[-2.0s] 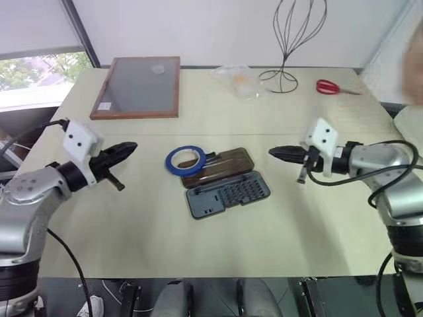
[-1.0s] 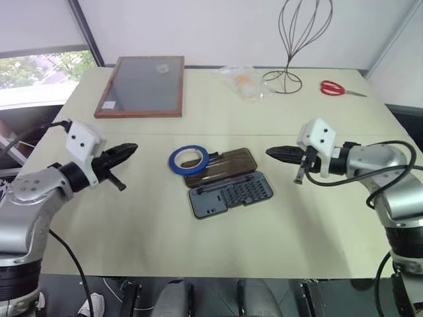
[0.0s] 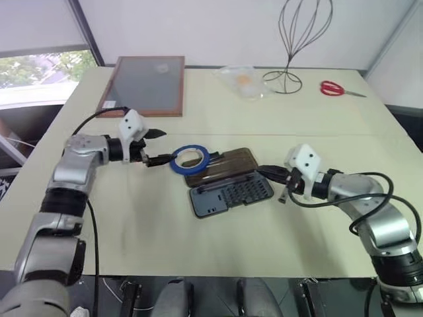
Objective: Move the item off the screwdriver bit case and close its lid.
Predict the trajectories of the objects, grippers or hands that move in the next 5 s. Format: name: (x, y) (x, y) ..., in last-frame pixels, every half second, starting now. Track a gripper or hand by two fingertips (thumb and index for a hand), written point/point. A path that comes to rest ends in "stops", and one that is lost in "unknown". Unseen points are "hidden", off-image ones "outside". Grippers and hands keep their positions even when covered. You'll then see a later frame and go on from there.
blue tape roll: (189, 160) (189, 160) (187, 157) (173, 149) (143, 144) (56, 193) (62, 199) hidden (61, 201) stops
left gripper: (166, 133)/(176, 156) (179, 152)/(185, 175) (184, 160)/(188, 179) (179, 158)/(183, 165) (154, 151)/(160, 156) (79, 188)/(84, 190) (57, 185)/(93, 188) (81, 141)/(125, 144) (152, 138)/(179, 151) (160, 140)/(183, 154) (159, 141)/(182, 155)
right gripper: (256, 170)/(257, 168) (254, 172)/(254, 170) (251, 170)/(251, 168) (248, 171)/(249, 169) (245, 172)/(246, 170) (223, 176)/(224, 174) (223, 176)/(223, 174) (231, 165)/(233, 162) (227, 152)/(244, 132) (233, 151)/(252, 133) (243, 157)/(256, 141)

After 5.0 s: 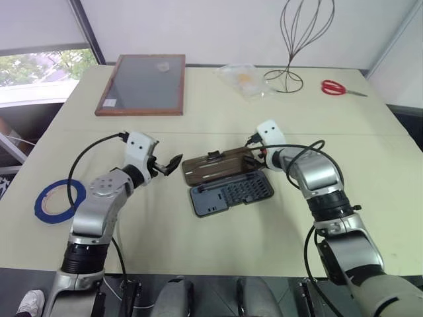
screwdriver bit case with brown lid: (226, 182) (235, 188) (253, 187) (258, 195) (255, 199) (251, 205) stops
left gripper: (159, 141)/(182, 155) (147, 135)/(172, 147) (150, 133)/(176, 146) (156, 134)/(180, 147) (156, 134)/(180, 147) (156, 133)/(180, 147) (159, 135)/(183, 149) (178, 136)/(199, 153) (213, 156)/(218, 162) (221, 201)/(221, 204) (223, 221)/(223, 224)
right gripper: (243, 157)/(256, 141) (249, 162)/(253, 157) (276, 171)/(278, 168) (281, 178)/(283, 176) (276, 182)/(278, 180) (272, 184)/(274, 182) (267, 181)/(288, 172) (270, 169)/(295, 158) (266, 151)/(291, 138) (245, 154)/(269, 137) (234, 158)/(252, 141)

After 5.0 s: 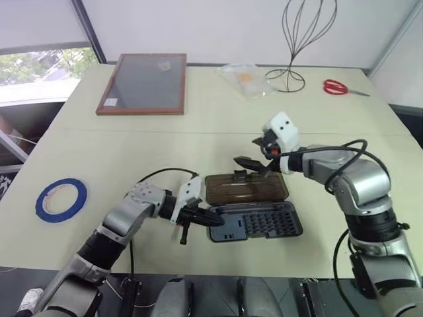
screwdriver bit case with brown lid: (251, 205) (251, 205) (251, 205) (251, 205) (248, 204) (248, 203) (248, 203) (245, 200) (245, 197) stops
left gripper: (223, 221)/(223, 224) (227, 223)/(227, 226) (227, 223)/(227, 226) (227, 222)/(227, 225) (224, 219)/(224, 221) (223, 217)/(223, 219) (222, 215)/(222, 218) (219, 206)/(219, 209) (216, 196)/(216, 199) (206, 168)/(206, 170) (186, 151)/(187, 153)
right gripper: (234, 158)/(252, 141) (241, 168)/(252, 147) (251, 174)/(259, 151) (255, 179)/(262, 156) (254, 174)/(256, 169) (254, 173)/(255, 169) (248, 175)/(252, 168) (250, 175)/(253, 168) (254, 175)/(254, 167) (251, 167)/(251, 162) (250, 167)/(249, 163)

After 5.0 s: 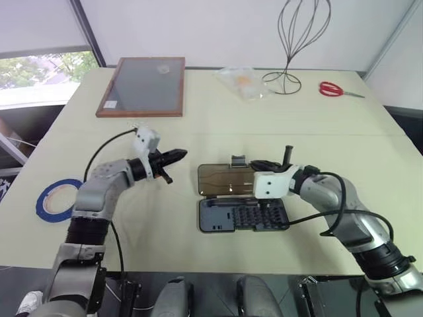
screwdriver bit case with brown lid: (241, 197) (241, 202) (241, 215) (241, 215) (241, 215) (243, 215) (249, 215) (247, 215) (240, 192) (237, 184) (236, 184)
left gripper: (186, 151)/(187, 153) (206, 173)/(207, 176) (213, 176)/(214, 179) (213, 168)/(214, 170) (211, 176)/(211, 179) (210, 178)/(210, 180) (210, 176)/(210, 178) (208, 173)/(208, 176) stops
right gripper: (250, 167)/(249, 163) (250, 172)/(249, 163) (252, 188)/(252, 157) (245, 181)/(253, 151) (247, 184)/(256, 158) (248, 180)/(264, 158) (262, 177)/(266, 172) (258, 176)/(261, 172) (266, 165)/(268, 161) (264, 162)/(267, 158) (265, 162)/(271, 157)

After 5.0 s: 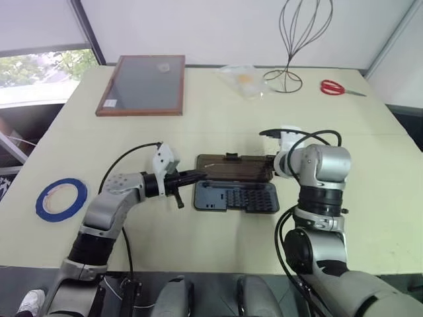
screwdriver bit case with brown lid: (236, 184) (232, 183) (232, 183) (232, 182) (231, 181) (230, 178) stops
left gripper: (206, 173)/(207, 176) (209, 188)/(209, 191) (209, 196)/(209, 199) (210, 195)/(210, 198) (209, 194)/(209, 196) (206, 191)/(206, 193) stops
right gripper: (265, 162)/(271, 157) (250, 152)/(275, 142) (241, 150)/(260, 134) (236, 157)/(250, 137) (236, 158)/(245, 142) (239, 157)/(245, 147) (239, 156)/(244, 144) (241, 148)/(245, 135) (237, 148)/(243, 135) (236, 149)/(242, 135) (235, 151)/(242, 138)

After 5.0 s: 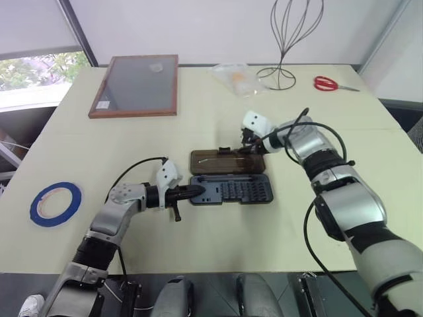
screwdriver bit case with brown lid: (230, 177) (227, 176) (225, 176) (225, 176) (219, 173) (219, 173) (217, 173) (213, 180) stops
left gripper: (205, 189)/(205, 192) (203, 188)/(203, 190) (202, 187)/(202, 190) (201, 186)/(201, 188) (199, 184)/(199, 187) (198, 184)/(198, 187) (188, 152)/(188, 154) (174, 137)/(175, 139) (175, 143)/(176, 145) (178, 148)/(179, 151) (182, 150)/(182, 153)
right gripper: (235, 151)/(242, 138) (232, 151)/(240, 138) (229, 151)/(237, 139) (228, 151)/(235, 139) (227, 150)/(233, 140) (227, 150)/(233, 141) (229, 151)/(233, 142) (226, 156)/(229, 147) stops
human hand: outside outside outside outside (398, 37)/(378, 74) (394, 41)/(375, 79) (408, 27)/(386, 67) (403, 36)/(376, 69) (404, 37)/(377, 71) (405, 38)/(379, 73) (407, 38)/(385, 73)

